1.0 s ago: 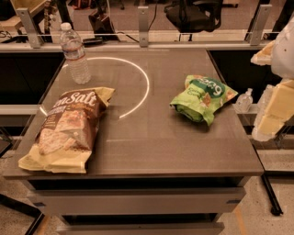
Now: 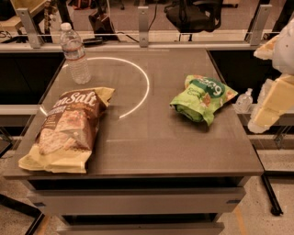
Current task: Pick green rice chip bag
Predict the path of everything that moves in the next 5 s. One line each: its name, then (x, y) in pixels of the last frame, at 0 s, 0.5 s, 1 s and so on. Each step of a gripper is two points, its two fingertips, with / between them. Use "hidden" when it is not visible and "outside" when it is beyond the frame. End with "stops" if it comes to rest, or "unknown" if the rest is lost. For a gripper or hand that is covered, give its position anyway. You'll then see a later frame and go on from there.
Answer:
green rice chip bag: (202, 98) (202, 98) (202, 98) (202, 98) (202, 98) (202, 98) (202, 98) (200, 98) (197, 100) (192, 102) (187, 104)
robot gripper: (255, 130)/(254, 54) (244, 119)/(249, 50) (234, 112)/(244, 51) (225, 106)/(240, 54) (215, 106)/(233, 59) (208, 109)/(225, 66) (204, 109)/(217, 71) (200, 112)/(209, 78) (198, 115)/(204, 81) (196, 114)/(202, 84) (195, 113)/(199, 87)

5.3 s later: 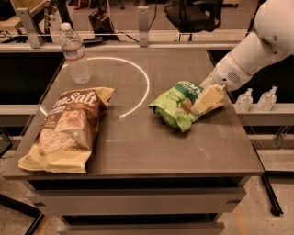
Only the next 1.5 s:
green rice chip bag: (184, 105) (182, 104) (188, 96) (195, 89)
robot gripper: (194, 112)/(197, 90) (199, 99)/(199, 88) (208, 81)/(206, 75) (214, 67)/(212, 62)

